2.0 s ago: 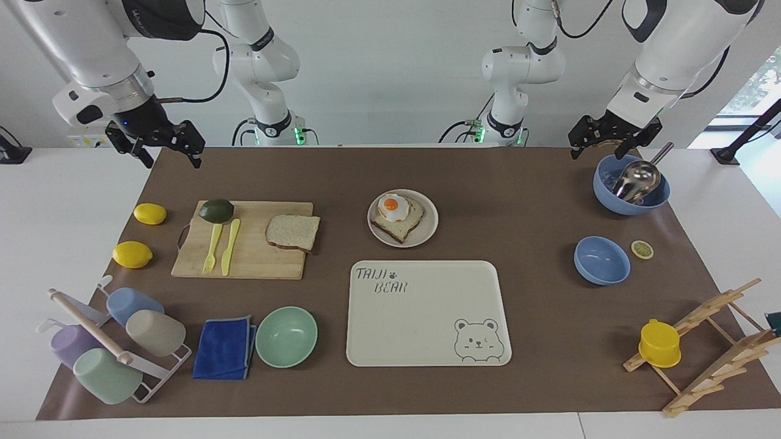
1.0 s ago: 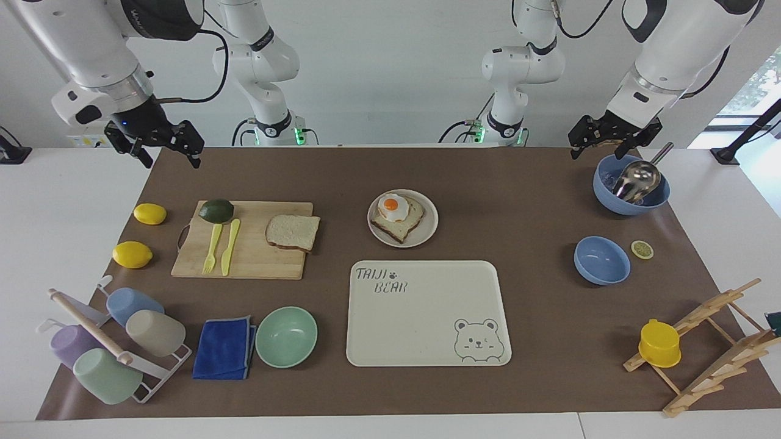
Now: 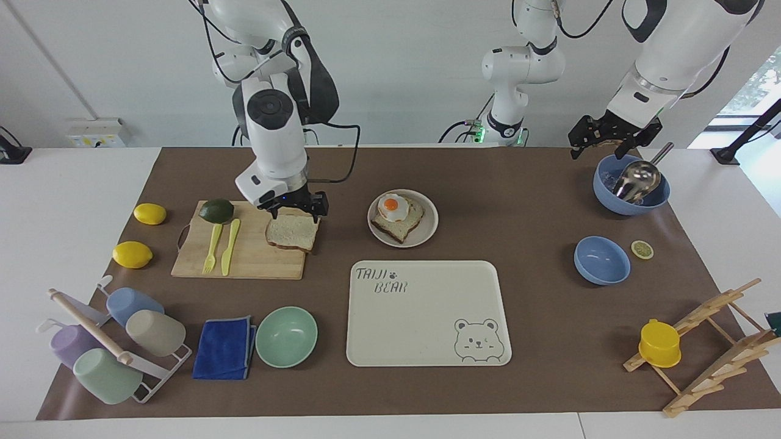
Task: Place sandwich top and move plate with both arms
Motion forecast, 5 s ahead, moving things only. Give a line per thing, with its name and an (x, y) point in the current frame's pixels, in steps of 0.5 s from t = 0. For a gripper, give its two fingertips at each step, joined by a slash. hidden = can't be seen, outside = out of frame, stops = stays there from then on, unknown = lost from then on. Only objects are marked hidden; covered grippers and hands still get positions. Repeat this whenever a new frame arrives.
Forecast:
plain bread slice: (293, 232) (293, 232) (293, 232) (293, 232) (293, 232) (293, 232) (293, 232) (293, 232) (292, 232) (295, 227) (326, 203)
robot's right gripper: (276, 216)/(313, 220) (294, 230)/(328, 235) (295, 236)/(327, 242) (294, 237)/(325, 243) (294, 237)/(320, 241) (298, 234)/(324, 237) (305, 229)/(329, 231) (299, 229)/(323, 232) (302, 230)/(317, 231) (309, 224)/(313, 225) (341, 188)/(344, 188)

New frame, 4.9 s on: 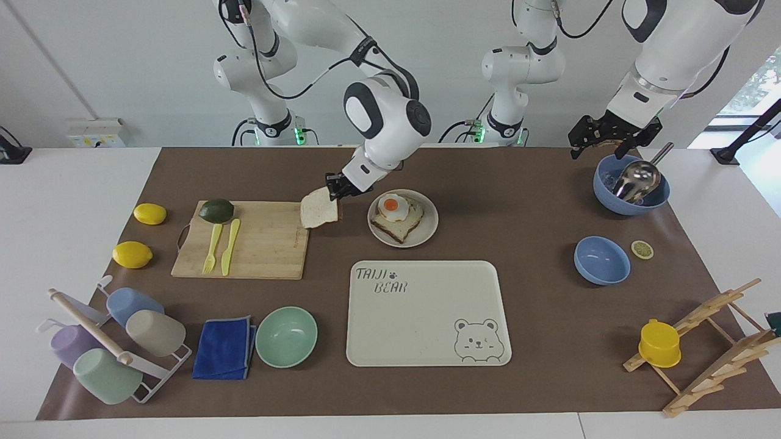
plain bread slice: (318, 209) (353, 186) (379, 204) (390, 208) (396, 210) (402, 212) stops
robot's left gripper: (577, 155)/(618, 155) (577, 155)/(618, 155) (577, 155)/(618, 155) (577, 155)/(618, 154) (577, 155)/(618, 154) (578, 155)/(619, 154) (564, 167)/(603, 166) (496, 189)/(532, 190) (449, 208)/(481, 210) (433, 207)/(461, 210) (431, 207)/(453, 209)
robot's right gripper: (332, 198)/(335, 198) (364, 172)/(367, 172) (390, 194)/(393, 194) (402, 196)/(405, 196) (404, 199)/(415, 198) (377, 196)/(412, 195) (308, 192)/(349, 195) (224, 173)/(267, 177) (194, 172)/(238, 173) (182, 165)/(226, 168) (176, 166)/(219, 168)

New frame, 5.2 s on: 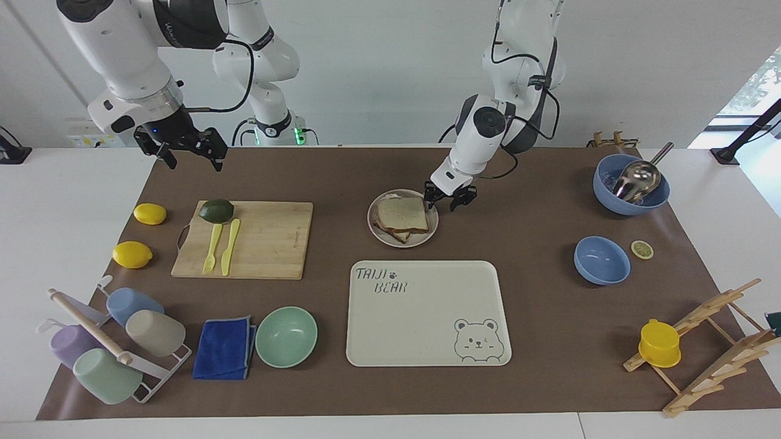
plain bread slice: (403, 213) (403, 213) (403, 213) (403, 213) (403, 212) (418, 218) (438, 245) (450, 283) (438, 306) (433, 312) (434, 315)
round white plate: (403, 218) (403, 218) (403, 218) (403, 218) (404, 217) (420, 222) (439, 248) (450, 286) (438, 309) (433, 316) (433, 318)
bread slice with egg topping: (398, 220) (398, 220) (398, 220) (398, 219) (399, 218) (415, 226) (434, 253) (446, 291) (434, 315) (430, 322) (430, 323)
fried egg: hidden hidden hidden hidden hidden hidden (426, 234) (437, 271) (426, 294) (421, 301) (421, 302)
robot's left gripper: (430, 207)/(450, 209) (426, 209)/(442, 211) (428, 211)/(440, 212) (431, 214)/(435, 214) (432, 214)/(434, 214) (454, 215)/(456, 215) (486, 233)/(488, 233) (492, 274)/(493, 273) (476, 303)/(477, 303) (470, 304)/(471, 303) (469, 303)/(484, 301)

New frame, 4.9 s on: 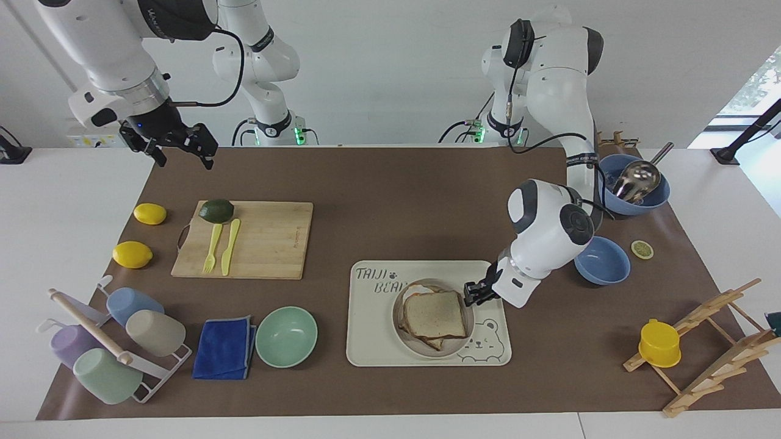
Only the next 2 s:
robot's left gripper: (468, 303)/(477, 302) (510, 286)/(542, 281) (569, 228)/(606, 221) (582, 169)/(620, 162) (561, 157)/(599, 154)

